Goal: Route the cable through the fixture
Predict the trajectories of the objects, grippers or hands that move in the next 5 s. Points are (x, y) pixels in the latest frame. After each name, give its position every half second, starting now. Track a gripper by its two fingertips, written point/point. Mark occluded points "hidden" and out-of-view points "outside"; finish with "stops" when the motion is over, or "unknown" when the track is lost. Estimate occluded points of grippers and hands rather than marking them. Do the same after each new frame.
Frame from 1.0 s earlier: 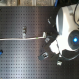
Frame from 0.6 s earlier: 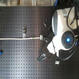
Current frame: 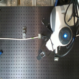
white cable with colored markers: (41, 37) (43, 33) (43, 32) (42, 31) (42, 31) (41, 33) (41, 33) (41, 33) (41, 33) (41, 33) (41, 35)
robot's right gripper: (53, 37)/(54, 36) (49, 34)/(49, 33) (48, 32)/(48, 31) (46, 31)/(46, 31) (44, 32)/(45, 31) (44, 33)/(44, 33) (44, 33)/(44, 32) (43, 33)/(43, 33) (44, 34)/(44, 33) (45, 34)/(45, 33) (44, 35)/(44, 34)

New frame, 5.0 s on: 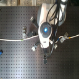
white cable with colored markers: (41, 35) (41, 37) (41, 39) (41, 40) stops
robot's right gripper: (44, 35)/(44, 34) (42, 36)/(42, 35) (43, 40)/(43, 39) (43, 40)/(43, 39) (42, 40)/(42, 39) (42, 40)/(42, 39) (43, 41)/(43, 40) (43, 42)/(43, 41) (44, 42)/(44, 41) stops

